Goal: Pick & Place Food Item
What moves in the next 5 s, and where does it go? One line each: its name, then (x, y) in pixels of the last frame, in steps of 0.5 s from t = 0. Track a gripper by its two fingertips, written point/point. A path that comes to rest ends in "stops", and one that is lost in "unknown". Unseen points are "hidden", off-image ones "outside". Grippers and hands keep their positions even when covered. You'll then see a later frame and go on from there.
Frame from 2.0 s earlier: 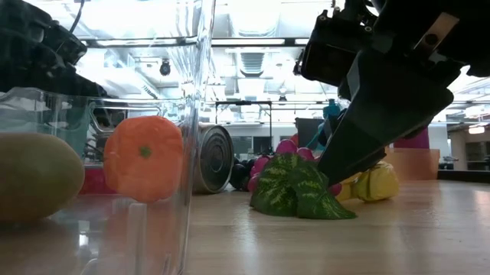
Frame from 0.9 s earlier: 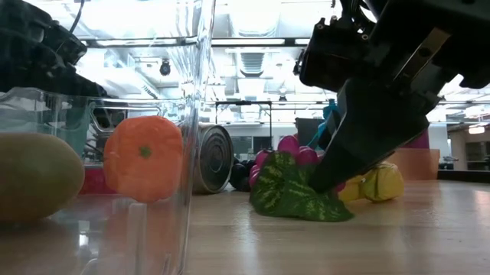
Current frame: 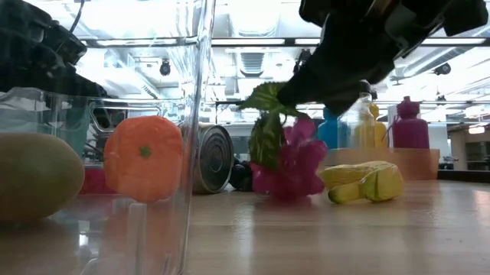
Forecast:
red grape bunch with leaves: (285, 149) (282, 103) (281, 32) (262, 4) (217, 5) (171, 7) (128, 29) (88, 82) (95, 111) (99, 118) (102, 121)
robot's right gripper: (281, 99)/(281, 99) (271, 48)/(271, 48) outside outside outside outside outside outside (103, 16)/(103, 16) (104, 21)/(104, 22) (105, 18)/(109, 29)

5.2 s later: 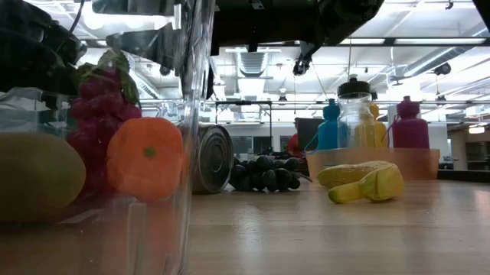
robot's right gripper: (100, 7)/(111, 35) outside/(112, 11) outside/(183, 15) (284, 59)/(300, 73) (312, 90)/(323, 96) (304, 119)/(306, 115) (310, 147)/(310, 145) (303, 153)/(304, 152) (306, 177)/(307, 170) (304, 181)/(303, 177) (303, 192)/(301, 186)

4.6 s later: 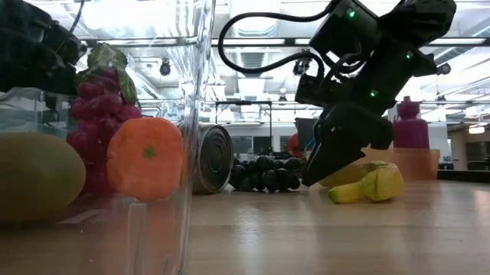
robot's right gripper: (305, 183)/(303, 178) (303, 191)/(302, 186) (302, 188)/(302, 186) (301, 186)/(301, 186) (301, 186)/(301, 186) (301, 187)/(301, 187) (299, 186)/(299, 186) (298, 187)/(299, 183) (298, 185)/(297, 182) (294, 182)/(293, 180) (294, 181)/(293, 179)

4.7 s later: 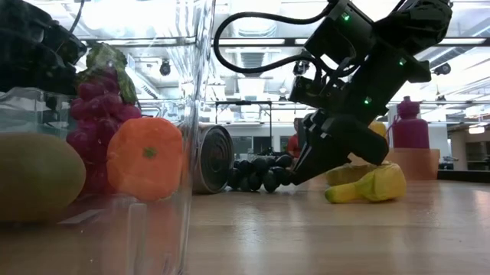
robot's right gripper: (293, 181)/(292, 179) (294, 181)/(293, 179) (297, 182)/(296, 180) (296, 181)/(295, 179) (295, 180)/(295, 179) (294, 179)/(294, 179) (297, 181)/(297, 181) (302, 185)/(302, 184) (313, 190)/(313, 190) (314, 180)/(314, 179) (312, 170)/(312, 169)

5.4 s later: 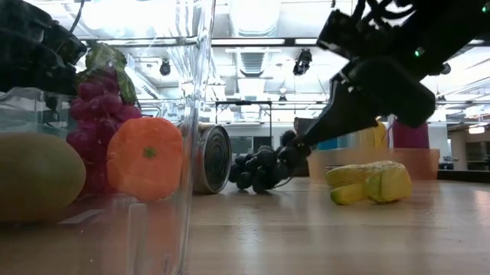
black grape bunch: (269, 163) (277, 144) (272, 117) (265, 80) hidden hidden hidden hidden (103, 73) (94, 83) (84, 94)
robot's right gripper: (305, 141)/(305, 141) (295, 97)/(295, 96) (283, 62)/(284, 62) (275, 26)/(275, 26) outside outside outside outside outside (129, 15)/(130, 17) (127, 7)/(136, 34)

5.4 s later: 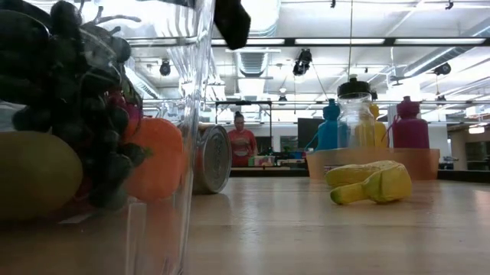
black grape bunch: (77, 103) (81, 131) (85, 159) (86, 164) stops
yellow banana bunch: (370, 183) (370, 183) (370, 183) (370, 183) (370, 183) (369, 183) (368, 182) (367, 180) (348, 159) (291, 75) hidden
robot's right gripper: outside outside/(227, 15) (282, 61)/(296, 72) (326, 107)/(344, 112) (352, 143)/(374, 148) (359, 171)/(382, 177) (360, 179)/(383, 185) (365, 180)/(376, 183) (355, 170)/(367, 174) (288, 79)/(297, 85) outside

